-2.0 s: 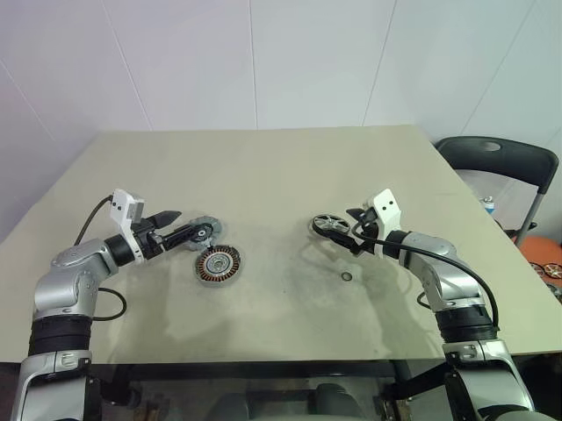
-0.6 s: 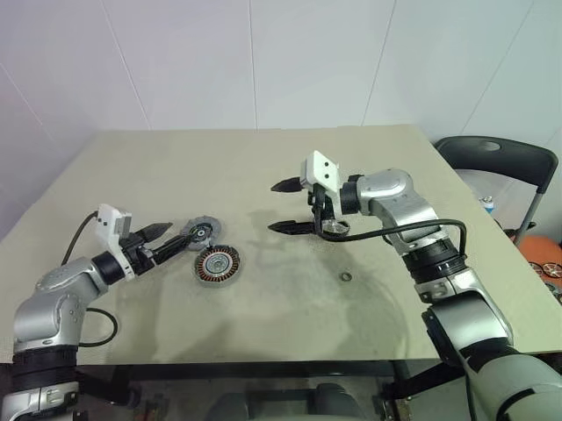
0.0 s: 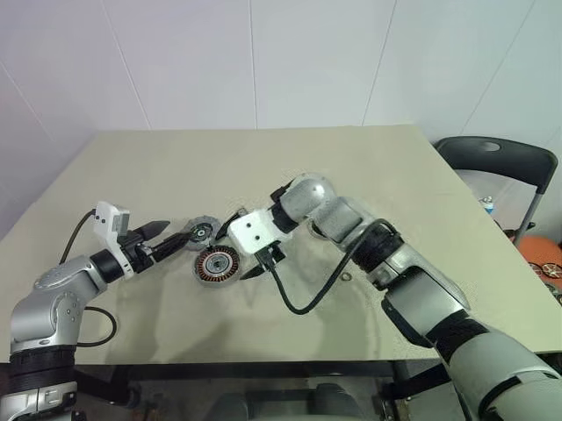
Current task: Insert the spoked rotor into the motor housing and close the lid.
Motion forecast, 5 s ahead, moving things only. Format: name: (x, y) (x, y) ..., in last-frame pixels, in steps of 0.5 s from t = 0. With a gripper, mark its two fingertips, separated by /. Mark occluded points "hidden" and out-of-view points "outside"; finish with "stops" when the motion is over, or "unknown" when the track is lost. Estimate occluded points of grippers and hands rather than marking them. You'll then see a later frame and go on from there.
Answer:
motor housing with copper coils: (218, 265) (212, 267) (209, 268) (209, 267) (191, 278) (216, 275) (250, 261) (246, 266) (239, 268) stops
gray round motor lid: (201, 232) (196, 233) (194, 234) (192, 234) (161, 257) (172, 270) (219, 245) (240, 237) (214, 248) (211, 243) (212, 240)
left gripper: (170, 222)/(192, 233) (174, 232)/(197, 243) (173, 233)/(196, 244) (172, 232)/(196, 243) (177, 231)/(200, 239) (182, 228)/(205, 236) (189, 227)/(211, 236) (193, 226)/(214, 235) (190, 233)/(212, 243) (191, 234)/(213, 244) (198, 234)/(218, 246)
right gripper: (215, 239)/(240, 279) (193, 262)/(225, 285) (200, 261)/(228, 283) (220, 262)/(232, 276) (208, 274)/(216, 282) (225, 262)/(233, 269) (262, 252)/(268, 259) (254, 260)/(261, 268) (251, 260)/(259, 268) (264, 246)/(270, 255) (263, 239)/(262, 246)

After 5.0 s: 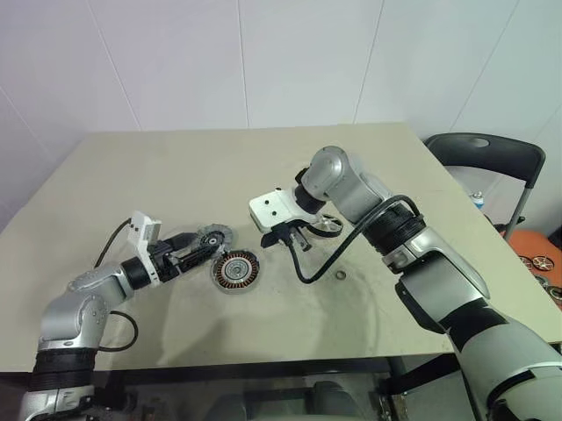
motor housing with copper coils: (235, 271) (235, 271) (235, 271) (235, 271) (235, 271) (234, 271) (238, 264) (239, 263) (252, 256) (264, 245) (265, 255)
gray round motor lid: (212, 240) (212, 240) (212, 240) (212, 240) (212, 240) (212, 240) (240, 225) (244, 228) (255, 225) (262, 217) (265, 222)
left gripper: (198, 234)/(218, 246) (203, 254)/(214, 279) (195, 235)/(212, 250) (186, 237)/(205, 250) (188, 239)/(207, 253) (189, 239)/(208, 252) (190, 239)/(210, 252) (192, 239)/(211, 252) (193, 236)/(213, 249) stops
right gripper: (263, 239)/(262, 246) (261, 246)/(260, 253) (260, 264)/(265, 272) (237, 258)/(260, 276) (246, 265)/(260, 276) (243, 265)/(257, 276) (251, 264)/(259, 272) (249, 262)/(258, 270) (261, 256)/(270, 264) (270, 246)/(278, 254) (273, 255)/(281, 263)

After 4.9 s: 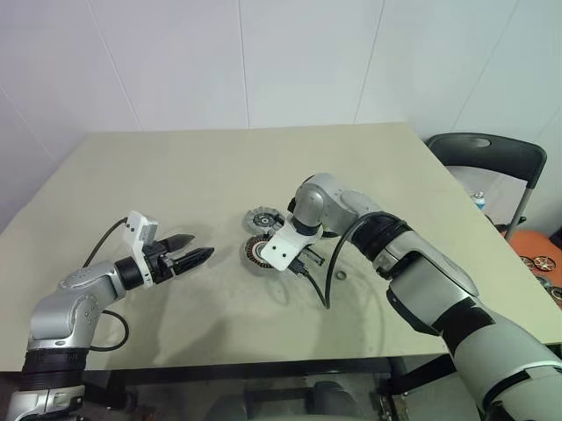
gray round motor lid: (264, 220) (269, 228) (263, 228) (266, 228) (277, 227) stops
left gripper: (195, 236)/(215, 249) (195, 237)/(215, 250) (195, 237)/(215, 250) (194, 237)/(214, 250) (188, 233)/(208, 246) (198, 226)/(217, 239) (203, 224)/(220, 237) (204, 229)/(222, 241) (205, 233)/(224, 245) stops
right gripper: (273, 254)/(282, 262) (270, 260)/(279, 268) (270, 261)/(281, 270) (283, 247)/(298, 266) (317, 239)/(313, 250) (343, 256)/(337, 266) (354, 261)/(348, 270) (357, 263)/(339, 282) (351, 259)/(329, 280) (352, 261)/(331, 281) (358, 263)/(337, 282)

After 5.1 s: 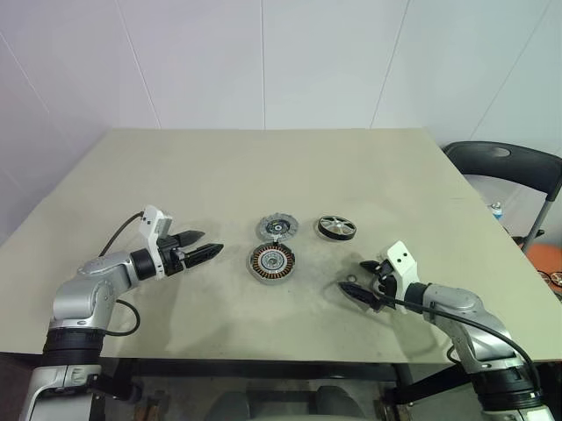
small metal ring: (351, 278) (351, 278) (351, 278) (351, 278) (351, 278) (351, 278) hidden hidden hidden hidden (269, 246)
right gripper: (359, 263)/(338, 282) (358, 264)/(337, 284) (356, 262)/(335, 282) (355, 261)/(334, 283) (356, 263)/(337, 285) (354, 266)/(340, 284) (349, 271)/(343, 279) (342, 261)/(337, 269) (311, 228)/(306, 236) (288, 234)/(284, 243) (266, 240)/(263, 249)

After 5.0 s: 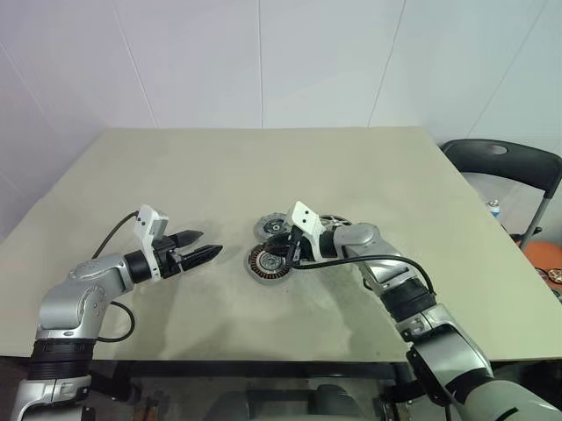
small metal ring: (269, 246) (269, 252) (268, 258) stops
right gripper: (266, 240)/(263, 249) (264, 246)/(265, 258) (264, 252)/(263, 263) (266, 251)/(264, 262) (267, 250)/(265, 261) (265, 252)/(263, 263) (264, 253)/(262, 264) (264, 252)/(262, 264) (264, 252)/(262, 264) (266, 249)/(263, 265) (271, 238)/(263, 267)

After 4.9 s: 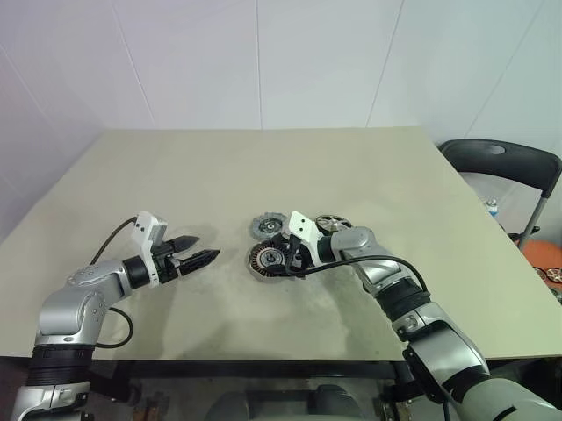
gray round motor lid: (270, 226) (270, 226) (270, 225) (270, 225) (270, 225) (269, 226) (269, 226) (266, 227) (257, 229) stops
right gripper: (270, 239)/(263, 268) (273, 234)/(263, 262) (271, 239)/(267, 256) (275, 243)/(273, 250) (272, 245)/(271, 252) (264, 251)/(263, 257) (258, 248)/(256, 255) (260, 242)/(260, 247) (260, 241)/(259, 247) (265, 239)/(264, 244) (325, 211)/(321, 216)

